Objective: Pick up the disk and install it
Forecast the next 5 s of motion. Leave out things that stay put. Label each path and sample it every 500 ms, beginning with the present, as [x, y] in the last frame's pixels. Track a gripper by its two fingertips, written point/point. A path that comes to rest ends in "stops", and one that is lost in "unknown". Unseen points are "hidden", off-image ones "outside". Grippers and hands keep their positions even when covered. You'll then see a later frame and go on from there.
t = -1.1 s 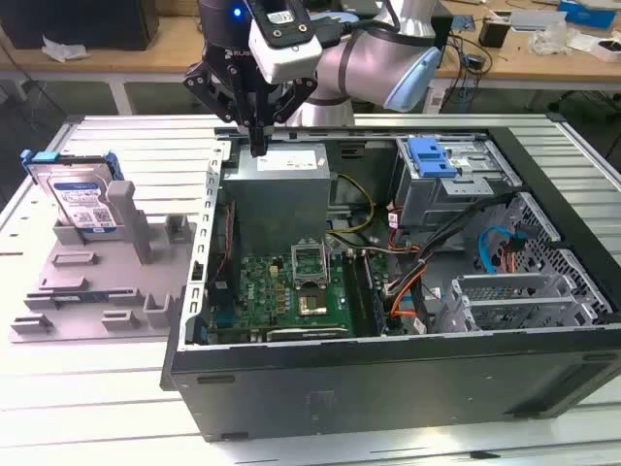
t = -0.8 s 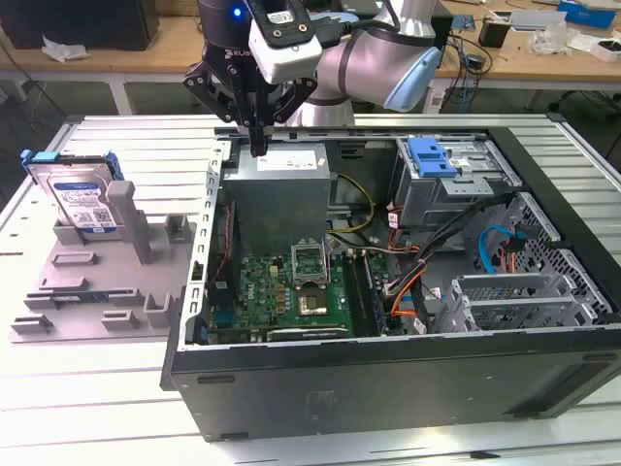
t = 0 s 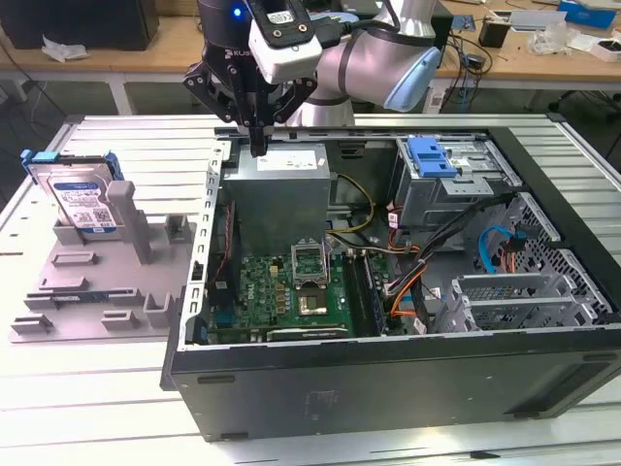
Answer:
gripper: [258, 153]/[258, 153] [257, 153]/[257, 153] [242, 149]/[241, 149] [227, 141]/[227, 141] [212, 135]/[212, 135] [197, 131]/[197, 131] [182, 127]/[182, 127] [169, 125]/[168, 125] [147, 123]/[146, 123] [129, 121]/[128, 121] [110, 119]/[109, 119]

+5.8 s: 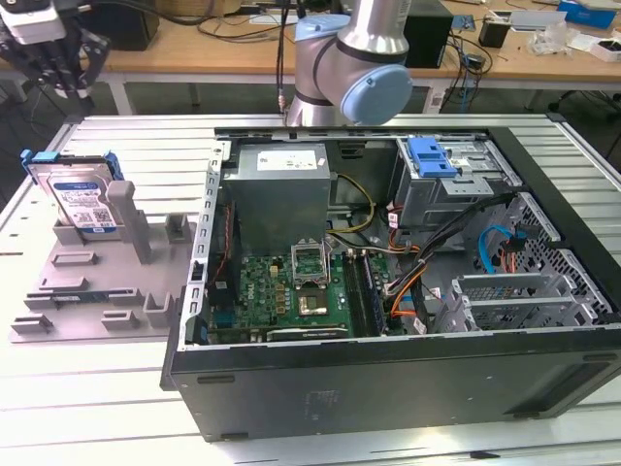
gripper: [83, 116]/[83, 116] [67, 115]/[66, 115] [67, 115]/[66, 115] [67, 115]/[66, 115] [67, 115]/[66, 115] [67, 115]/[66, 115] [66, 115]/[66, 115] [65, 115]/[65, 115] [70, 114]/[59, 116] [75, 112]/[49, 117] [78, 110]/[40, 118]

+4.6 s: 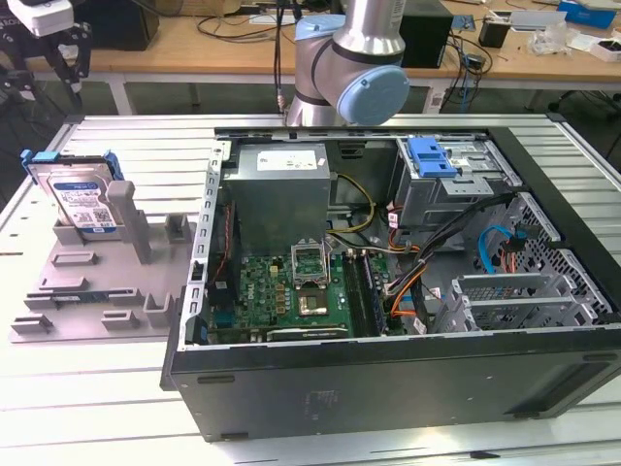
gripper: [75, 112]/[48, 117] [78, 110]/[40, 118] [78, 109]/[40, 118] [77, 109]/[40, 119] [75, 108]/[39, 120] [74, 107]/[39, 121] [72, 107]/[39, 122] [71, 107]/[40, 123] [68, 106]/[40, 124] [66, 107]/[41, 125] [63, 107]/[42, 125]

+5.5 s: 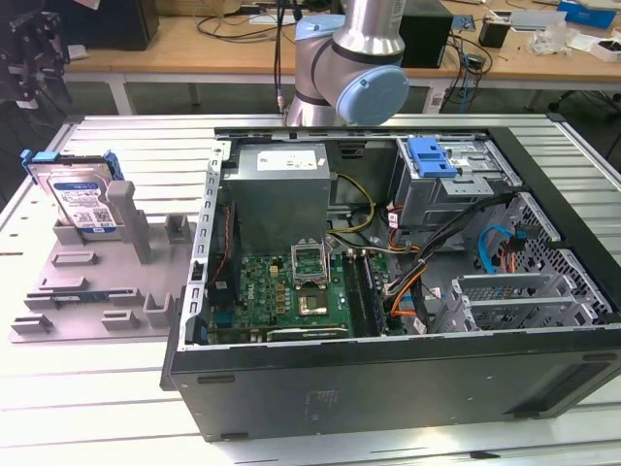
gripper: [60, 108]/[43, 126] [59, 108]/[43, 127] [58, 109]/[41, 128] [53, 112]/[36, 130] [52, 114]/[36, 133] [48, 116]/[33, 134] [40, 121]/[25, 140] [40, 121]/[25, 140] [45, 124]/[30, 142] [47, 127]/[32, 146] [45, 130]/[31, 149]

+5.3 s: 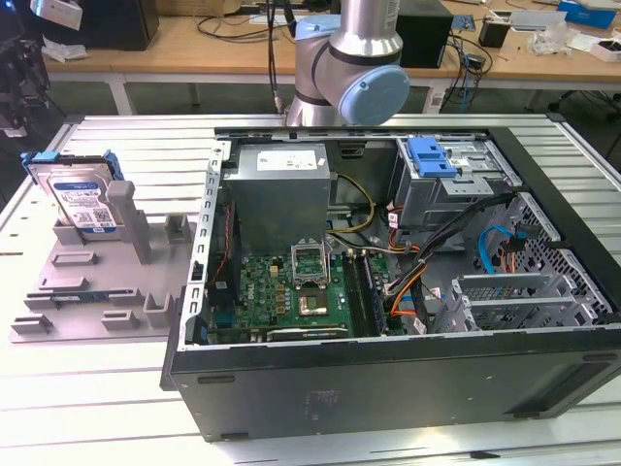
gripper: [45, 134]/[31, 153] [49, 138]/[36, 157] [50, 139]/[38, 158] [50, 139]/[38, 159] [51, 141]/[39, 160] [51, 144]/[39, 163] [52, 146]/[40, 165] [53, 149]/[42, 168] [54, 150]/[42, 169] stops

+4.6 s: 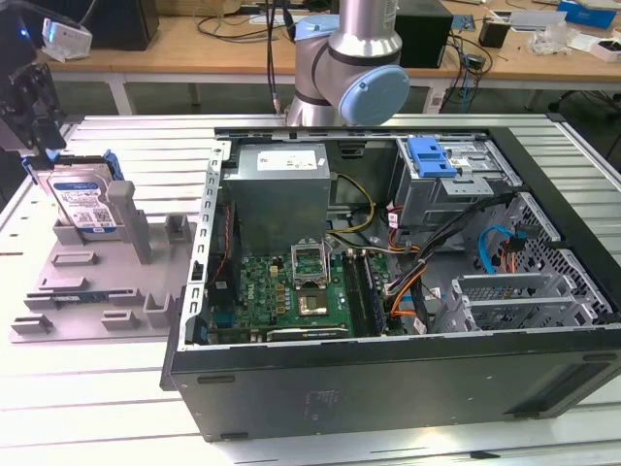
gripper: [55, 153]/[44, 172] [56, 155]/[45, 174] [57, 157]/[46, 177] [58, 158]/[46, 178] [58, 160]/[47, 179] [58, 162]/[47, 182] [58, 164]/[47, 184] [59, 167]/[48, 187] [60, 171]/[51, 187] stops

